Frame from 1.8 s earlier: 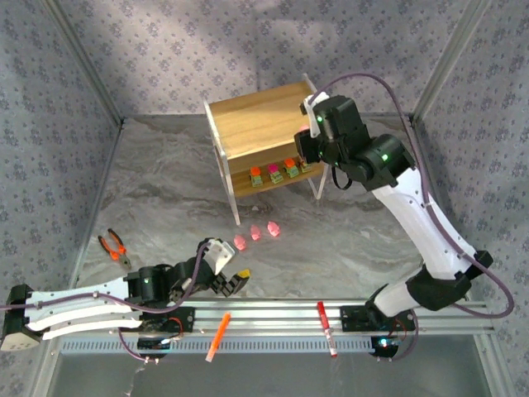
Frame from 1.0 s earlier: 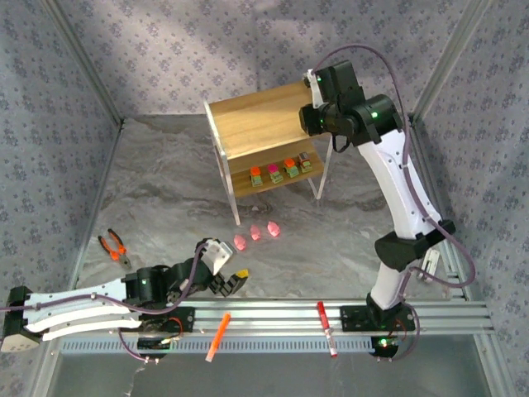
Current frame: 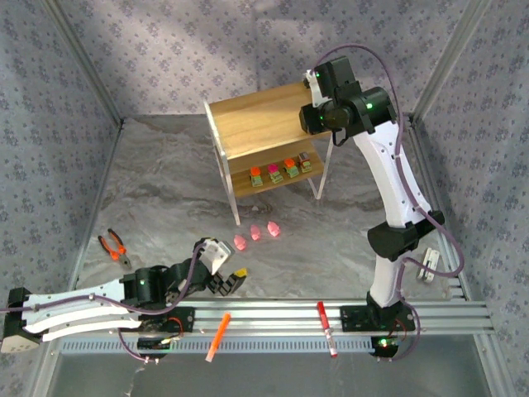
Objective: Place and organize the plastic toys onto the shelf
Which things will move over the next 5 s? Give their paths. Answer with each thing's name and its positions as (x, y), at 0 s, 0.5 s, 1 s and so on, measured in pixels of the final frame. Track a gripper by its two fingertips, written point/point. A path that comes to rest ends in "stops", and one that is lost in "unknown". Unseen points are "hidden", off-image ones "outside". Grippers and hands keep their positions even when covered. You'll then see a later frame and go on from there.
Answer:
robot's left gripper: (222, 245)/(244, 269) (222, 245)/(244, 269) (221, 245)/(244, 268) (221, 245)/(244, 268) (221, 245)/(244, 268) (221, 244)/(243, 268) (218, 242)/(242, 265) (207, 238)/(234, 256) stops
robot's right gripper: (307, 120)/(316, 118) (306, 121)/(316, 119) (303, 122)/(317, 119) (303, 120)/(318, 117) (310, 118)/(330, 113) (299, 145)/(317, 137) (289, 187)/(305, 179) (276, 217)/(291, 211) (267, 232)/(281, 226) (268, 235)/(283, 230) (269, 234)/(285, 229)

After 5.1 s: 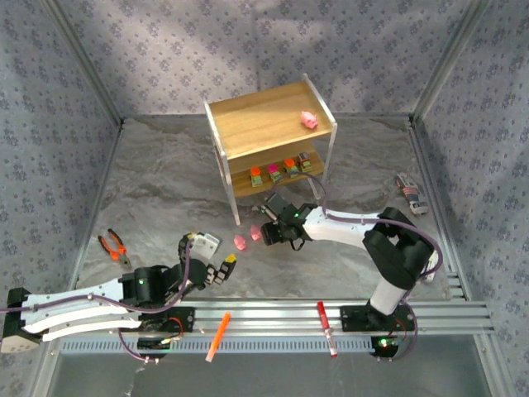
pink toy pig: hidden hidden hidden hidden hidden hidden hidden hidden (307, 170) (307, 146) (302, 127)
robot's right gripper: (269, 235)/(285, 230) (269, 233)/(283, 229) (267, 231)/(279, 226) (269, 232)/(280, 228) (273, 232)/(280, 229) (274, 224)/(282, 221) (284, 213)/(292, 209) (298, 195)/(307, 192) (305, 176)/(315, 173) (306, 152)/(315, 150) (298, 132)/(308, 130)

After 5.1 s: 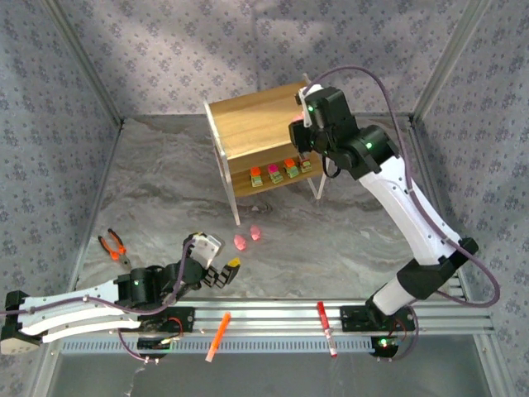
robot's left gripper: (211, 239)/(237, 258) (211, 238)/(237, 258) (210, 239)/(236, 259) (210, 239)/(236, 259) (210, 239)/(236, 259) (210, 239)/(236, 259) (210, 239)/(236, 259) (210, 239)/(236, 259) (203, 237)/(231, 255) stops
robot's right gripper: (296, 129)/(306, 126) (290, 127)/(299, 124) (290, 126)/(299, 124) (290, 128)/(300, 125) (287, 129)/(300, 125) (286, 129)/(300, 125) (286, 127)/(302, 122) (290, 138)/(307, 132) (274, 183)/(290, 176) (264, 218)/(278, 212) (253, 229)/(268, 223)

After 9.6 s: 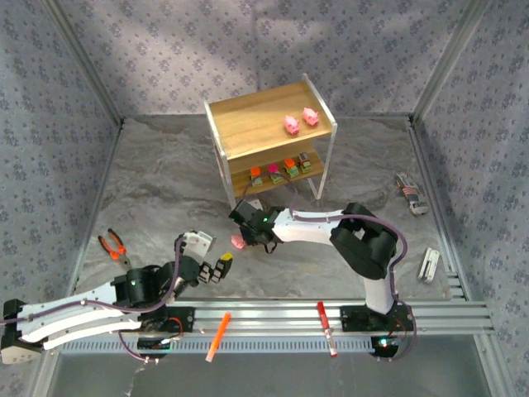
robot's left gripper: (200, 237)/(228, 253) (200, 237)/(228, 253) (200, 237)/(228, 253) (206, 240)/(233, 258) (217, 244)/(240, 266) (214, 241)/(239, 262) (210, 239)/(235, 259) stops
robot's right gripper: (250, 234)/(261, 230) (252, 233)/(259, 231) (256, 230)/(263, 228) (271, 221)/(278, 219) (279, 194)/(287, 191) (287, 164)/(296, 162) (279, 139)/(287, 137) (274, 134)/(282, 132) (269, 132)/(278, 129) stops

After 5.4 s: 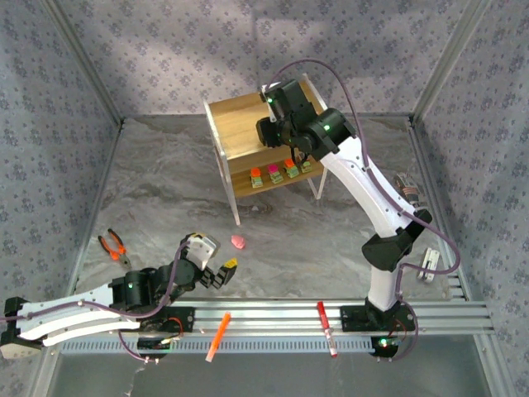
robot's right gripper: (265, 129)/(277, 125) (265, 130)/(279, 126) (265, 132)/(280, 127) (273, 136)/(289, 130) (270, 179)/(286, 171) (258, 215)/(274, 208) (242, 235)/(260, 227) (234, 243)/(252, 235) (235, 249)/(251, 241) stops

